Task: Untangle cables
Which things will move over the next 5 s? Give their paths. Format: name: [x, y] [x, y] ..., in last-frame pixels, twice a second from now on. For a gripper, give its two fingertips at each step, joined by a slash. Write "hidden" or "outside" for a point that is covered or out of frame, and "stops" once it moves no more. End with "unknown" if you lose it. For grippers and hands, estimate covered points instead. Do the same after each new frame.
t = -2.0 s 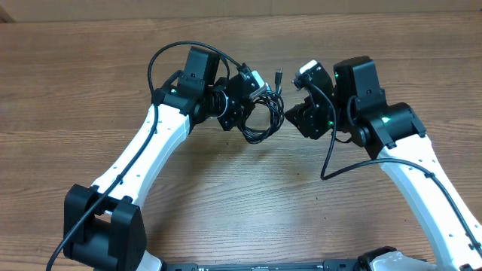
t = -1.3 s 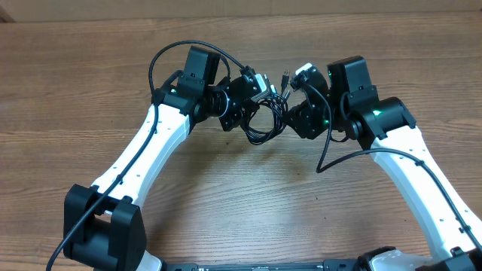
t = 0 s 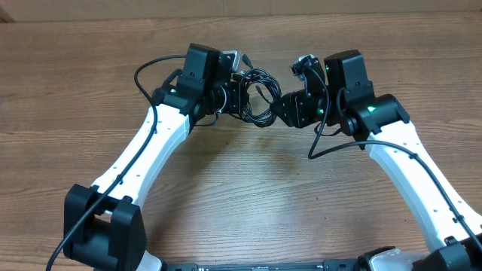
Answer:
tangled black cables: [258, 96] [263, 100] [263, 102] [261, 104] [256, 110] [235, 106] [245, 107] [255, 107] [256, 110] [257, 111] [253, 106]
robot's left gripper: [246, 97]/[247, 97] [253, 100]/[253, 100] [253, 100]/[253, 100] [248, 102]/[248, 102] [238, 107]/[238, 107] [215, 107]/[216, 107] [231, 106]/[231, 106] [247, 104]/[247, 103] [251, 104]/[251, 104] [243, 102]/[243, 102] [233, 99]/[233, 99]
robot's right gripper: [273, 108]/[287, 103] [277, 107]/[286, 104] [284, 104]/[285, 103] [283, 108]/[283, 108] [281, 112]/[281, 112] [281, 114]/[281, 114] [271, 107]/[287, 99] [271, 107]/[286, 99] [281, 103]/[281, 103] [277, 124]/[278, 124] [273, 135]/[273, 135]

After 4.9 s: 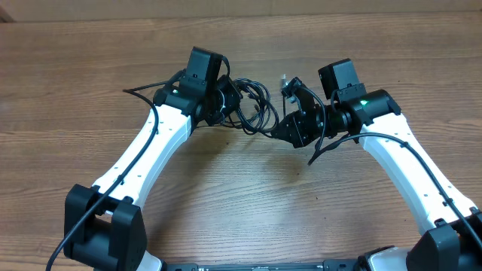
tangled black cables: [253, 106] [250, 105] [249, 109] [261, 106] [257, 106] [252, 106] [250, 105] [248, 104] [261, 101] [270, 104] [270, 105]
robot's left gripper: [235, 99]/[235, 99] [230, 100]/[230, 100] [234, 100]/[234, 100] [250, 99]/[250, 98] [252, 99]/[252, 99] [236, 97]/[236, 97] [229, 97]/[230, 97] [233, 98]/[234, 98] [252, 91]/[252, 91] [265, 93]/[266, 93] [243, 86]/[243, 86]
robot's right gripper: [274, 135]/[274, 135] [270, 132]/[282, 125] [271, 118]/[294, 106] [273, 115]/[292, 106] [284, 118]/[284, 118] [287, 132]/[287, 132] [275, 132]/[296, 124] [273, 129]/[296, 120] [269, 117]/[295, 113] [279, 112]/[304, 111] [294, 111]/[321, 112]

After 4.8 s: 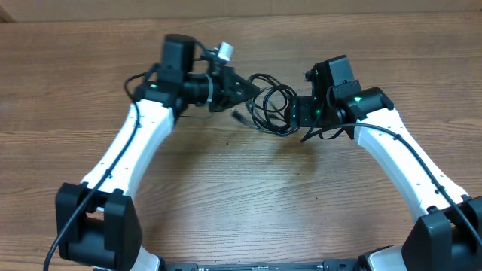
tangled black cables: [271, 106] [268, 104] [268, 99] [270, 96] [257, 102] [225, 105] [226, 111] [227, 117] [227, 120] [232, 124] [248, 116]
robot's left gripper: [255, 90]/[256, 90] [240, 87]/[240, 87] [235, 86]/[235, 86] [234, 85]/[234, 85] [219, 84]/[219, 84] [211, 87]/[212, 87] [206, 95]/[206, 94] [206, 95]/[206, 95] [206, 95]/[206, 94] [204, 104]/[207, 85] [199, 122]/[214, 91]
robot's right gripper: [289, 115]/[316, 115] [294, 111]/[321, 112] [297, 101]/[332, 102] [305, 94]/[340, 95] [303, 105]/[332, 107] [276, 121]/[301, 112] [238, 137]/[254, 111] [234, 136]/[247, 113] [234, 126]/[235, 123] [236, 127]/[236, 127] [246, 97]/[246, 97]

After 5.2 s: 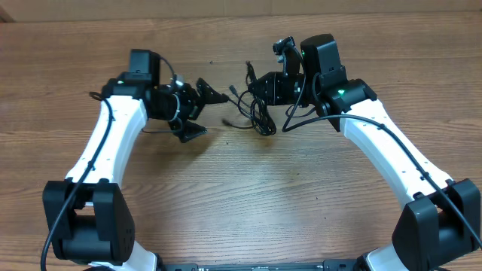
tangled black cables: [255, 108] [249, 110] [243, 101] [248, 99] [254, 97] [256, 95] [252, 94] [240, 96] stops
robot's left gripper: [204, 128]/[223, 99] [218, 136]/[242, 112] [215, 135]/[241, 112] [207, 143]/[235, 121] [204, 143]/[232, 121] [202, 144]/[232, 124] [202, 146]/[231, 128] [201, 148]/[231, 130] [201, 148]/[230, 130] [196, 142]/[227, 124] [195, 142]/[226, 124]
robot's right gripper: [251, 89]/[251, 89] [247, 85]/[247, 85] [238, 74]/[238, 74] [248, 63]/[248, 63] [264, 73]/[264, 73] [271, 74]/[271, 74] [241, 58]/[241, 58] [210, 78]/[237, 83] [234, 74]/[262, 82] [252, 91]/[282, 93] [258, 102]/[281, 99]

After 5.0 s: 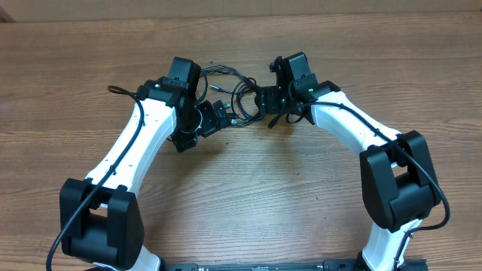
tangled black cables: [240, 96] [240, 96] [240, 96] [245, 95] [249, 93] [255, 96] [262, 108] stops
robot's right gripper: [258, 102]/[281, 99] [259, 108]/[278, 104] [259, 106]/[275, 103] [265, 106]/[266, 105] [269, 98]/[269, 98] [277, 76]/[277, 76] [282, 83]/[295, 79] [281, 110]/[305, 109] [268, 112]/[302, 114] [283, 115]/[309, 116] [289, 120]/[309, 119]

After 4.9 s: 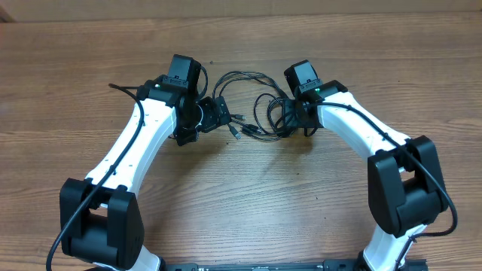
tangled black cables: [262, 108] [262, 108] [262, 111] [257, 103] [253, 101] [250, 93] [243, 95] [237, 99] [235, 100] [238, 98] [241, 96]
robot's left gripper: [196, 135]/[227, 119] [196, 135]/[227, 119] [196, 135]/[227, 119] [200, 129]/[226, 120] [200, 85]/[230, 79] [192, 93]/[229, 85] [199, 89]/[234, 93] [204, 91]/[228, 94] [218, 95]/[219, 95] [201, 107]/[201, 107] [187, 88]/[187, 88]
robot's right gripper: [288, 119]/[309, 119] [288, 117]/[302, 117] [295, 121]/[295, 121] [292, 107]/[292, 107] [288, 97]/[288, 97] [278, 83]/[278, 83] [261, 85]/[261, 85] [257, 86]/[257, 86] [255, 88]/[255, 88] [263, 86]/[263, 86] [269, 86]/[269, 86]

